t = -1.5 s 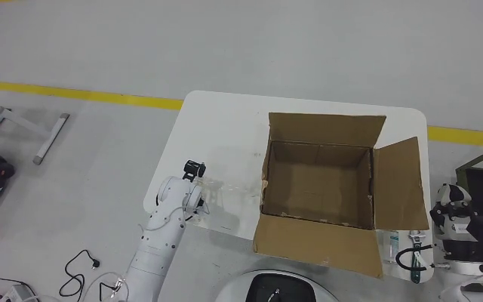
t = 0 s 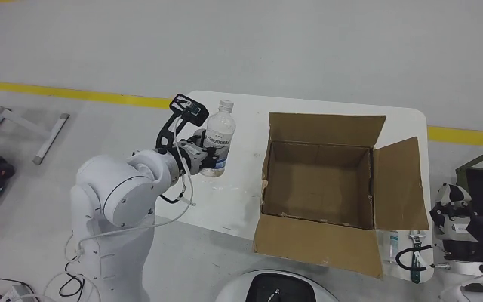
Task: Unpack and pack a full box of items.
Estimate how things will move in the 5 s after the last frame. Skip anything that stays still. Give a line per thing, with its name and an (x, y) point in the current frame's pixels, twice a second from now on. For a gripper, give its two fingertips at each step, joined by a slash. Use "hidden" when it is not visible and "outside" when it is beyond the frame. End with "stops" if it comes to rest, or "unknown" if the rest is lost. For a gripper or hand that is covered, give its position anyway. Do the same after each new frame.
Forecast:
clear plastic water bottle: (218, 140) (260, 149) (302, 157) (324, 164) (318, 168) (312, 173) (305, 178) (304, 183) (313, 188) (319, 190) (317, 189)
robot's left gripper: (209, 139)/(227, 149) (226, 123)/(245, 136) (316, 149)/(336, 165) (317, 163)/(336, 175) (315, 168)/(334, 178) (301, 179)/(320, 184) (292, 175)/(313, 179) (285, 172)/(331, 180) (279, 154)/(328, 175) (255, 142)/(304, 160) (255, 142)/(304, 160)
robot's right gripper: (442, 183)/(443, 183) (442, 183)/(443, 183) (442, 183)/(443, 183) (442, 183)/(443, 183) (442, 183)/(443, 183) (442, 183)/(443, 183) (442, 183)/(443, 183) (442, 183)/(443, 183) (443, 202)/(444, 202) (427, 214)/(428, 214) (433, 238)/(433, 238)

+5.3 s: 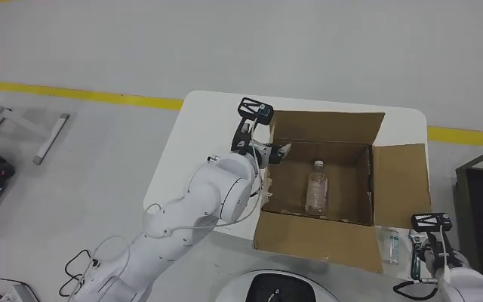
small white spray bottle: (390, 241) (390, 241) (387, 241) (385, 241) (389, 239) (394, 238) (410, 234) (473, 222) (402, 205) (380, 200) (342, 183)
robot's left gripper: (244, 130)/(293, 149) (234, 129)/(284, 147) (234, 129)/(284, 147) (234, 129)/(284, 147) (234, 129)/(284, 147) (234, 129)/(284, 147) (234, 129)/(284, 147) (234, 129)/(284, 147) (234, 130)/(284, 148) (209, 129)/(259, 141) (197, 130)/(246, 138)
robot's right gripper: (427, 241)/(427, 241) (411, 242)/(412, 242) (388, 242)/(413, 242) (383, 243)/(411, 242) (374, 245)/(403, 243) (380, 246)/(395, 245) (396, 243)/(412, 243) (456, 230)/(477, 232) (389, 211)/(407, 207) (370, 209)/(387, 205) (334, 195)/(349, 190)

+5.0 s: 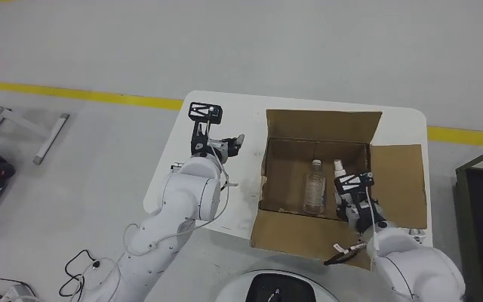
small white spray bottle: (342, 183) (337, 187) (335, 190) stops
robot's right gripper: (334, 195)/(349, 190) (332, 190)/(346, 189) (321, 193)/(358, 191) (368, 179)/(369, 179) (469, 233)/(469, 233) (447, 264)/(448, 264) (436, 263)/(437, 263) (419, 256)/(441, 259) (409, 257)/(438, 261) (406, 257)/(431, 261) (406, 257)/(426, 261)

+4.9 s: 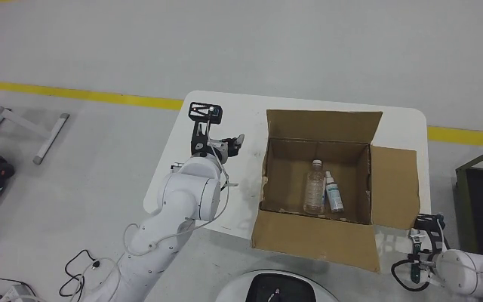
green-handled adjustable wrench: (416, 255) hidden hidden hidden hidden hidden (352, 178) hidden hidden (342, 188) (342, 188)
robot's right gripper: (405, 257)/(427, 261) (412, 259)/(416, 260) (425, 254)/(429, 255) outside (456, 207)/(461, 207) (365, 191)/(369, 190) (341, 178)/(345, 178) (343, 186)/(347, 185) (326, 187)/(363, 183) (342, 175)/(367, 174) (429, 192)/(430, 192)

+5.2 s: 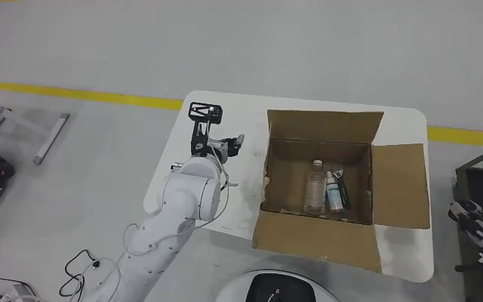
robot's left gripper: (197, 130)/(246, 138) (197, 130)/(246, 138) (202, 135)/(249, 145) (246, 142)/(267, 151) (289, 161)/(290, 161) (296, 173)/(296, 174) (277, 154)/(295, 169) (261, 143)/(299, 174) (266, 143)/(302, 179) (273, 153)/(298, 202) (274, 152)/(284, 209)
robot's right gripper: (449, 203)/(450, 203) (406, 193)/(406, 193) (357, 192)/(358, 192) (356, 187)/(357, 187) (411, 188)/(411, 188) (408, 193)/(408, 193) (401, 193)/(401, 194) (402, 189)/(402, 189) (422, 161)/(423, 161) (420, 161)/(420, 161) (410, 166)/(411, 166)

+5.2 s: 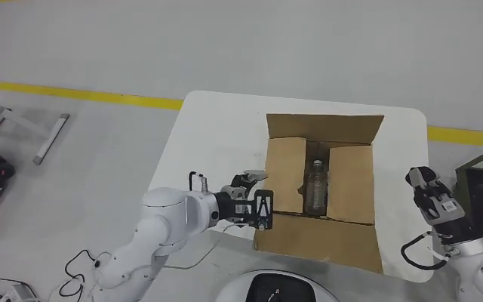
cardboard box: (321, 183) (321, 183) (326, 177) (330, 172) (328, 173) (325, 177) (321, 180) (319, 182) (315, 185) stops
clear plastic water bottle: (316, 188) (316, 188) (321, 187) (325, 187) (324, 189) (321, 192) (318, 196) (315, 197) (311, 199) stops
robot's left gripper: (262, 168)/(261, 223) (260, 207)/(248, 256) (279, 200)/(279, 244) (292, 221)/(292, 222) (283, 233)/(283, 233) (278, 187)/(285, 224) (275, 156)/(296, 203) (268, 152)/(290, 195) (259, 151)/(283, 193) stops
robot's right gripper: (409, 168)/(409, 168) (405, 170)/(405, 169) (408, 170)/(408, 170) (429, 165)/(429, 165) (443, 169)/(443, 169) (420, 174)/(421, 174) (412, 177)/(412, 177) (377, 190)/(377, 190) (369, 208)/(369, 207) (419, 128)/(419, 128) (367, 114)/(367, 114)

